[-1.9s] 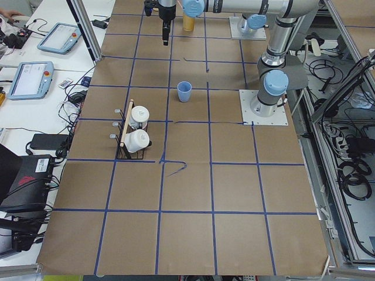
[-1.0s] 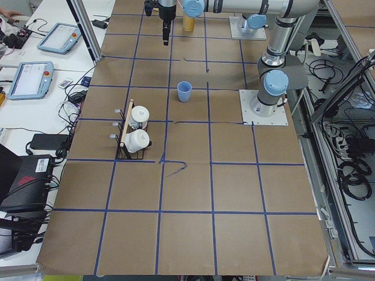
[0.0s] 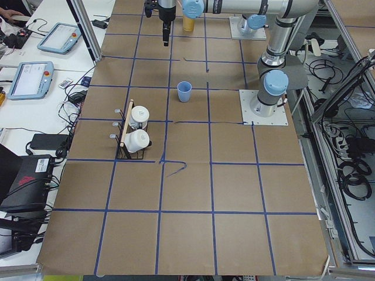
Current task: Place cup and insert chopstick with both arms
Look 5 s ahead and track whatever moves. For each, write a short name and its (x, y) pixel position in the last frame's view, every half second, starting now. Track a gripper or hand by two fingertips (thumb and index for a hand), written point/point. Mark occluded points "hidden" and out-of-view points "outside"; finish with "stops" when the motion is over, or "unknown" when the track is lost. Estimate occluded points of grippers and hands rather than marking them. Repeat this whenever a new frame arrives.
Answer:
light blue cup: (184, 91) (184, 91) (184, 91) (184, 91) (184, 91) (184, 86) (184, 78) (185, 70) (189, 50) (192, 50) (195, 52)
left gripper: (166, 46)/(166, 43) (169, 50)/(169, 46) (174, 67)/(174, 64) (178, 82)/(178, 77) (183, 94)/(183, 89) (184, 93)/(184, 87) (184, 84)/(184, 79) (184, 75)/(184, 70) (190, 54)/(189, 50) (193, 53)/(193, 49) (195, 55)/(195, 51)

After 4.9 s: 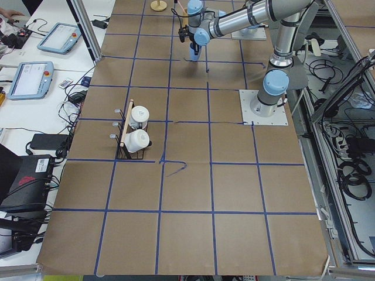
pink chopstick: (184, 11) hidden hidden hidden hidden hidden hidden hidden (189, 31) (193, 36) (196, 41)
left gripper: (196, 55)/(196, 51) (190, 53)/(190, 49) (185, 51)/(184, 48) (179, 50)/(179, 46) (173, 52)/(173, 49) (169, 53)/(169, 49) (171, 50)/(171, 47) stops
right gripper: outside outside outside outside outside outside outside outside (186, 16)/(186, 15) (190, 22)/(190, 20) (193, 26)/(193, 24)

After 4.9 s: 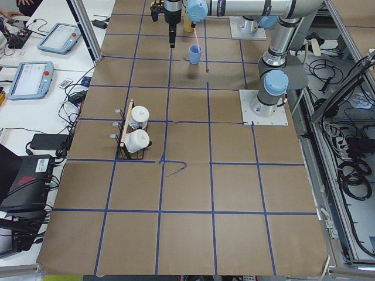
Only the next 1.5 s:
pink chopstick: (197, 41) (192, 44) stops
right gripper: (193, 28)/(193, 26) (193, 20)/(193, 17) outside outside
human hand on the right: (18, 5)/(24, 5) (23, 10)/(29, 11) outside outside

